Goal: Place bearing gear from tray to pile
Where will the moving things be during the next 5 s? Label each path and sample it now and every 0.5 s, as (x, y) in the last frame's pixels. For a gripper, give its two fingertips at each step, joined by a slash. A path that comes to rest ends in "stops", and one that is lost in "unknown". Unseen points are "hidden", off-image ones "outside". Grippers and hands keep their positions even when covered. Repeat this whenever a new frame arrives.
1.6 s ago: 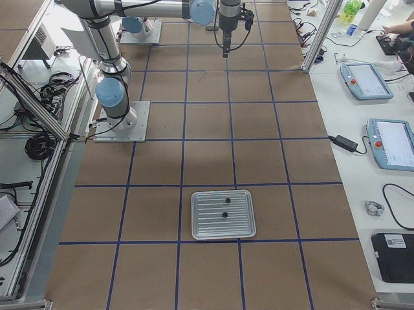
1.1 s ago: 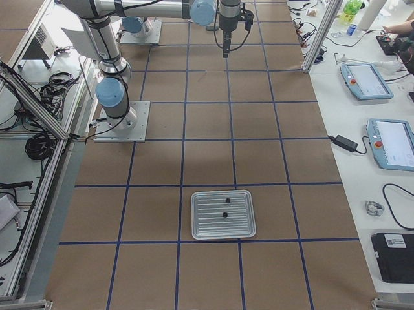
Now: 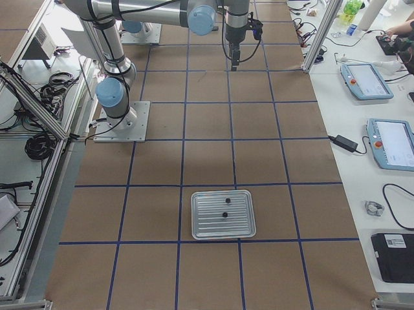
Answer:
robot's right gripper: (232, 57)/(234, 70) (233, 81)/(241, 95) (229, 116)/(239, 132) (227, 167)/(240, 184) (224, 194)/(237, 211) (220, 203)/(231, 221) (220, 207)/(230, 224) (221, 209)/(229, 222) (223, 213)/(227, 219) (224, 212)/(227, 217) (233, 196)/(236, 200)

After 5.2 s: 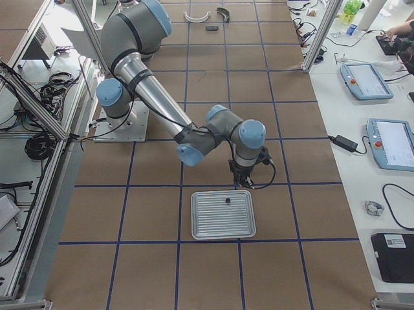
small black bearing gear: hidden (245, 129) (241, 98) (230, 72) (223, 66) (220, 65) (216, 65) (215, 65) hidden hidden hidden
robot's left gripper: outside outside outside outside outside outside outside (219, 8)/(221, 16) (216, 34)/(216, 43) (217, 49)/(216, 58) (216, 56)/(216, 65)
robot's right gripper: (237, 180)/(240, 184) (243, 131)/(245, 135) (241, 96)/(242, 99) (229, 68)/(230, 71) (219, 58)/(219, 61) (216, 57)/(215, 60) (224, 60)/(224, 69) (230, 73)/(233, 84) (232, 98)/(239, 111) (229, 128)/(237, 144) (223, 161)/(231, 179)

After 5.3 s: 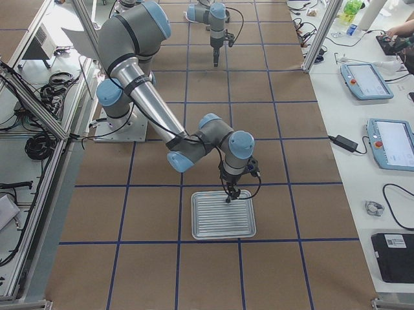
small black bearing gear: (228, 200) hidden hidden hidden hidden hidden hidden hidden hidden (228, 105) (218, 79)
robot's left gripper: (216, 57)/(216, 66) (217, 58)/(216, 67) (217, 60)/(217, 68) (218, 62)/(218, 69) (218, 64)/(218, 67) (220, 56)/(220, 59) (222, 37)/(222, 40) (222, 19)/(222, 21) (219, 17)/(218, 19) (218, 20)/(218, 23) (218, 21)/(218, 24)
robot's right gripper: (223, 179)/(230, 198) (228, 192)/(235, 208) (229, 196)/(234, 208) (227, 195)/(232, 207) (227, 196)/(231, 206) (227, 198)/(230, 206) (227, 199)/(229, 204) (227, 189)/(229, 194) (231, 147)/(233, 151) (228, 104)/(229, 107) (217, 73)/(217, 76)

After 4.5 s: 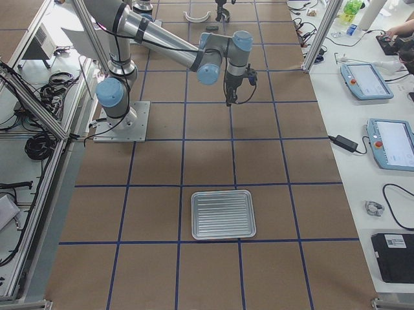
small black bearing gear: (228, 105) (217, 78) (213, 68) stops
robot's left gripper: (218, 20)/(218, 23) (218, 21)/(218, 24) (220, 15)/(219, 23) (221, 13)/(221, 21) (221, 17)/(223, 25) (219, 26)/(221, 34) (217, 38)/(221, 47) (214, 55)/(217, 65) (214, 62)/(216, 71) stops
robot's right gripper: (228, 104)/(229, 107) (217, 73)/(216, 76) (211, 63)/(210, 65) (212, 64)/(211, 67) (218, 59)/(216, 70) (228, 63)/(231, 73) (231, 65)/(235, 77) (229, 57)/(233, 69) (227, 49)/(231, 60) (228, 43)/(227, 56) (226, 45)/(225, 57)

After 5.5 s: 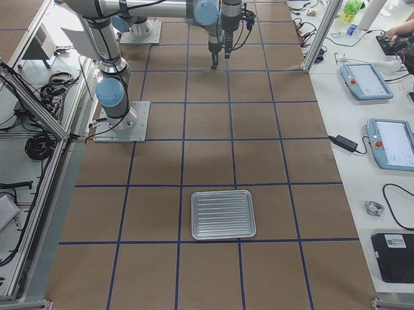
robot's left gripper: (215, 66)/(215, 69) (217, 61)/(217, 64) (218, 40)/(218, 42) (215, 24)/(214, 26) (212, 22)/(212, 24) (211, 22)/(211, 24) (211, 19)/(210, 25) (214, 12)/(213, 20) (219, 0)/(220, 9) outside/(220, 2) outside

